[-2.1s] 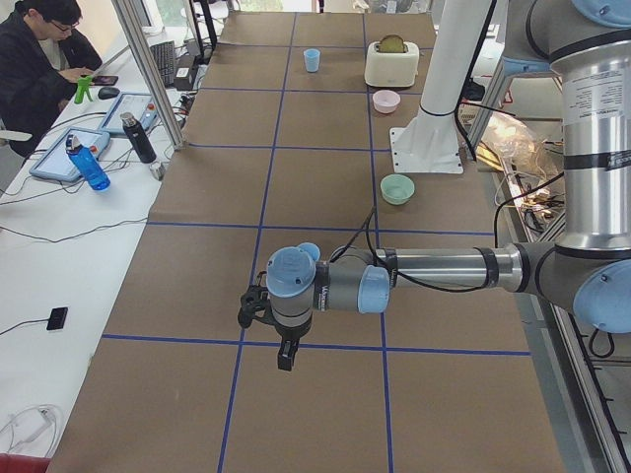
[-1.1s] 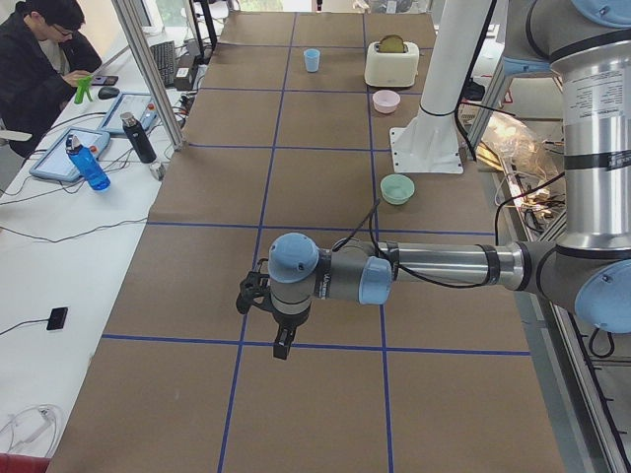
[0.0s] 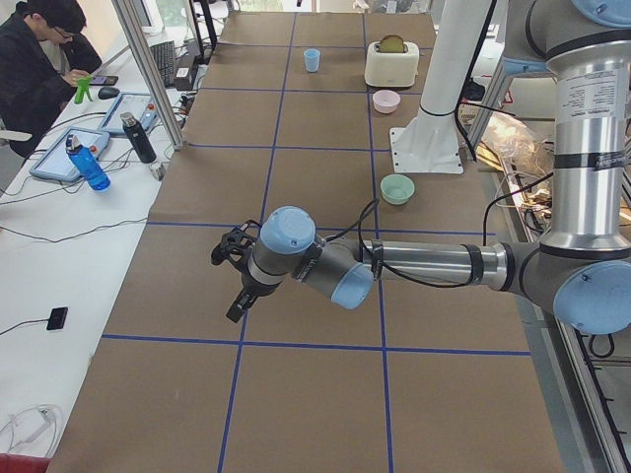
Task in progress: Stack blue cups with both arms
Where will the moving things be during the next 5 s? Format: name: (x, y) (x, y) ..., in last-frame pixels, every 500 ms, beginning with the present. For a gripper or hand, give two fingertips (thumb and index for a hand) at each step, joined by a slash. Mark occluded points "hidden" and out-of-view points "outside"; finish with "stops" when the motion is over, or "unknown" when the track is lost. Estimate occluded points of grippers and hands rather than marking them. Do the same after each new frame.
light blue cup: hidden hidden (309, 259) (308, 254) (308, 244) (308, 226) (309, 192) (310, 157) (311, 135) stops
left gripper: (232, 320)/(236, 316) (254, 305)/(257, 300) (276, 289)/(279, 284) (290, 274)/(292, 268) (296, 260)/(299, 251) (301, 237)/(304, 227) (304, 199)/(307, 191) (307, 161)/(309, 155) (310, 136)/(311, 131) (310, 137)/(311, 132) (306, 141)/(307, 135)
right gripper: (318, 13)/(318, 11) (310, 14)/(311, 12) (302, 14)/(303, 12) stops

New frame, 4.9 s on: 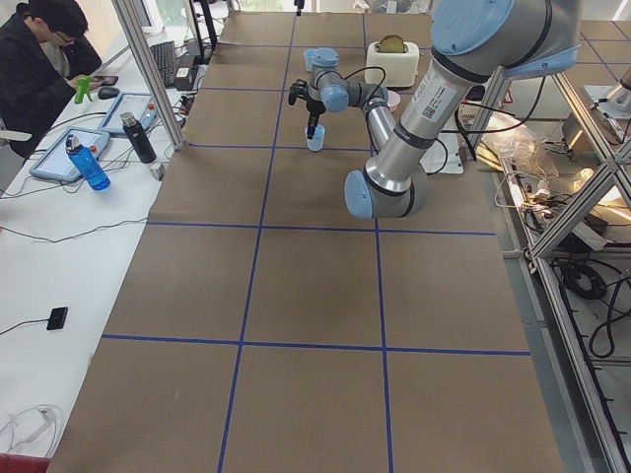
light blue cup: (312, 60) (312, 60) (312, 60) (312, 60) (312, 60) (312, 60) (312, 60) (306, 58) (295, 63) (294, 76) (303, 98)
left gripper: (310, 139)/(311, 133) (284, 157)/(285, 152) (255, 221)/(260, 217) (226, 313)/(237, 311) (236, 377)/(249, 374) (248, 400)/(261, 395) (251, 403)/(264, 397) (253, 403)/(266, 397) (278, 387)/(284, 381) (294, 379)/(295, 373) (296, 379)/(297, 373)
right gripper: (299, 16)/(300, 14) (297, 22)/(298, 20) (299, 31)/(299, 28) (303, 41)/(303, 38) (308, 49)/(308, 46) (311, 52)/(311, 49) (311, 54)/(311, 51) (305, 52)/(305, 49) (295, 55)/(295, 52) (294, 68)/(295, 65) (304, 89)/(304, 87)
human hand: (87, 77)/(94, 80) (88, 78)/(97, 81) (89, 78)/(98, 81) (90, 78)/(99, 81) (92, 78)/(101, 81) (95, 78)/(105, 82) (99, 79)/(111, 82) (104, 77)/(116, 80) stops

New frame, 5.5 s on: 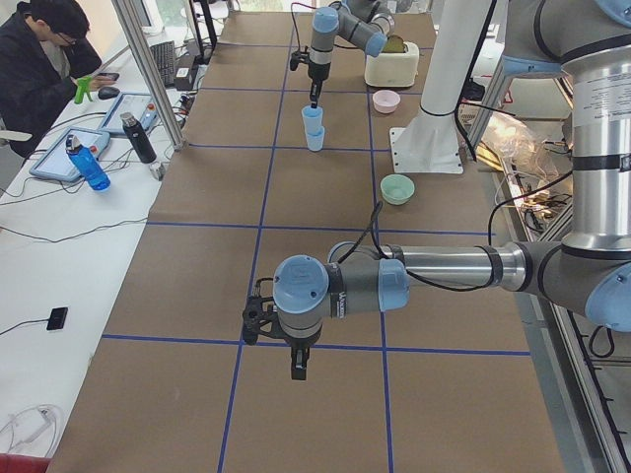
light blue cup: (313, 119) (313, 125) (314, 130) stops
left gripper: (298, 379)/(299, 373) (298, 381)/(299, 375) (299, 382)/(300, 376) (299, 384)/(300, 378) (294, 379)/(295, 373) (290, 373)/(292, 367) (286, 366)/(288, 361) stops
right gripper: (314, 110)/(314, 107) (312, 112)/(312, 108) (311, 113)/(311, 109) (293, 81)/(293, 78) (279, 30)/(279, 27) (298, 20)/(298, 17) (317, 10)/(317, 8) (322, 7)/(322, 5) stops

